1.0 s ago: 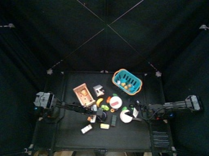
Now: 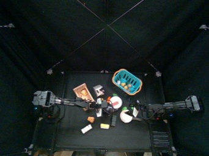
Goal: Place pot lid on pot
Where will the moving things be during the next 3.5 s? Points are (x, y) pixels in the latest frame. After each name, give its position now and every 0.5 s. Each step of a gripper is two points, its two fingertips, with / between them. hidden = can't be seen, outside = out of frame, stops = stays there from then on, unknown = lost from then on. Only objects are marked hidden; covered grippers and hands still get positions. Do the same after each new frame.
black pot lid: (108, 109) (114, 105) (116, 103) stops
left gripper: (108, 110)/(108, 108) (113, 106)/(113, 103) (116, 104)/(116, 101) stops

